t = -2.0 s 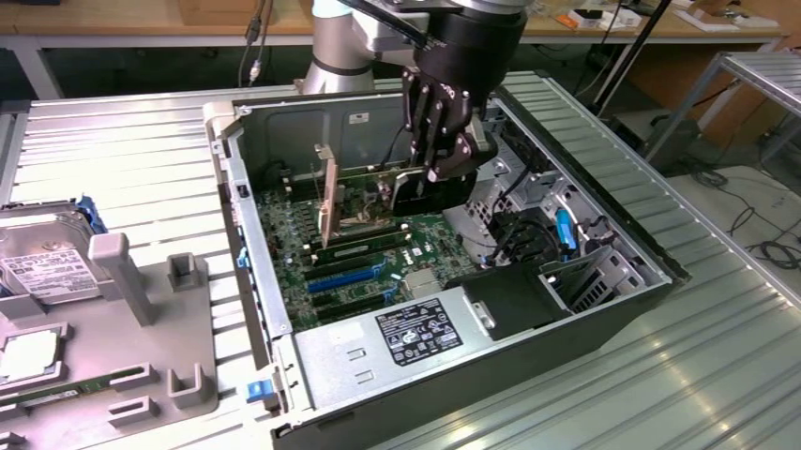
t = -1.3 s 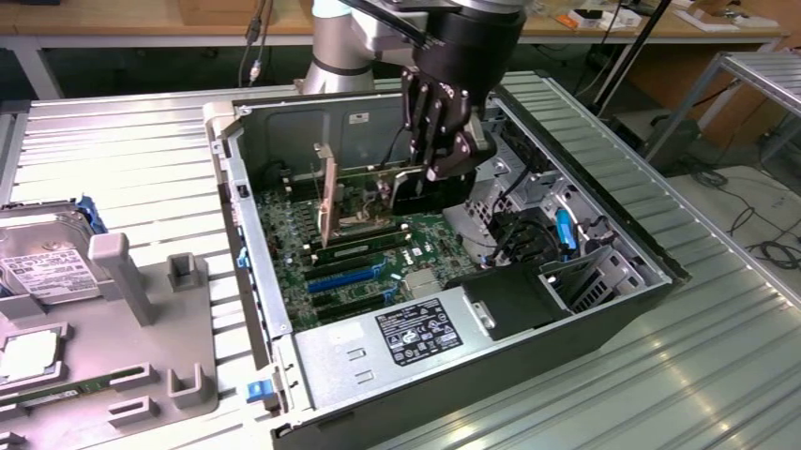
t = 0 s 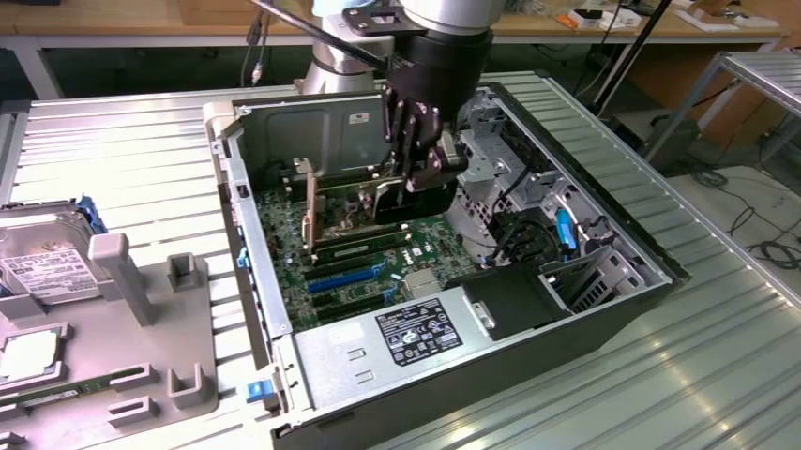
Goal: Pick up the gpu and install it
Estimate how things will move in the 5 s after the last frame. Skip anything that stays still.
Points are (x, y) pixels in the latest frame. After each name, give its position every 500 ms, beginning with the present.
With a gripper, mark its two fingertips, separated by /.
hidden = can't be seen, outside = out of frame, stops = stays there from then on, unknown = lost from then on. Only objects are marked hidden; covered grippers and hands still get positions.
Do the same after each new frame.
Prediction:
graphics card: (378, 209) (375, 214) (368, 222) (355, 232) (345, 238) (337, 243) (338, 248) (339, 253) (340, 257) stops
gripper: (401, 186)/(408, 197) (397, 194)/(403, 205) (387, 204)/(392, 215) (377, 213)/(381, 225) (364, 222)/(368, 233) (355, 229)/(359, 241) (366, 227)/(370, 239) (362, 233)/(366, 244) (361, 239)/(365, 250) stops

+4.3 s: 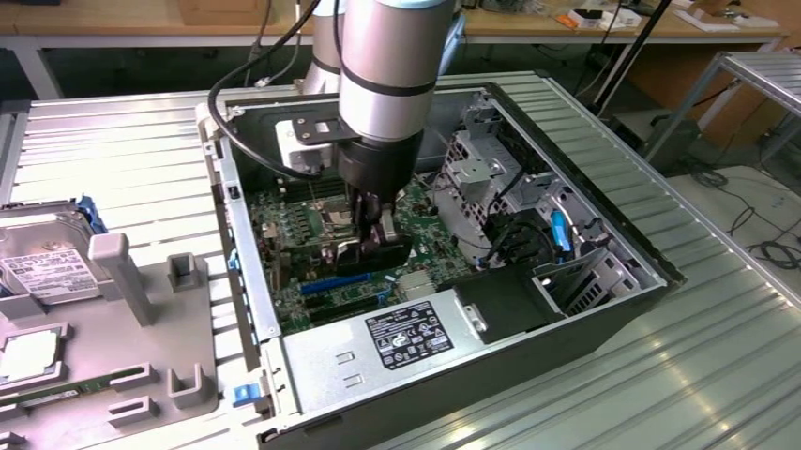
gripper: (361, 243)/(365, 254) (360, 244)/(364, 255) (359, 244)/(364, 255) (358, 244)/(362, 255) (355, 245)/(360, 256) (353, 245)/(358, 256) (351, 245)/(356, 256) (349, 247)/(353, 258) stops

